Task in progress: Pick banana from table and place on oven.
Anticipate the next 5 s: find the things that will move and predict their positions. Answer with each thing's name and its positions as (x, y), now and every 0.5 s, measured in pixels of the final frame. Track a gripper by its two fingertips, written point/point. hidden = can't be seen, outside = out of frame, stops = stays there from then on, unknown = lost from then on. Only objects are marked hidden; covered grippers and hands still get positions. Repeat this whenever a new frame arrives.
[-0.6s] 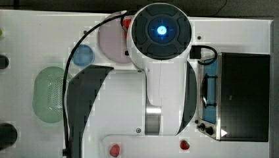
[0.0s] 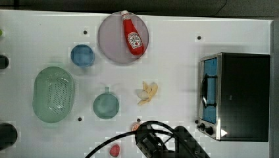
peeled yellow banana: (148, 93) hidden hidden (148, 93) (148, 93) hidden (149, 83) (170, 85) (206, 88) (241, 90) (242, 88)
gripper: outside/(149, 131) (165, 115)/(147, 92) (154, 107)/(140, 91) (156, 101)/(145, 87) (152, 103)/(142, 91) (150, 98)/(145, 92) (152, 88)/(147, 82) (158, 93)/(152, 85) (200, 102)/(195, 92) (246, 106)/(239, 97) (248, 98)/(242, 91)

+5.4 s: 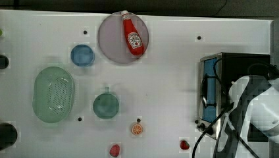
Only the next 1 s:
gripper: (252, 103)/(241, 94) (260, 106)/(241, 90) (265, 119)/(239, 100)

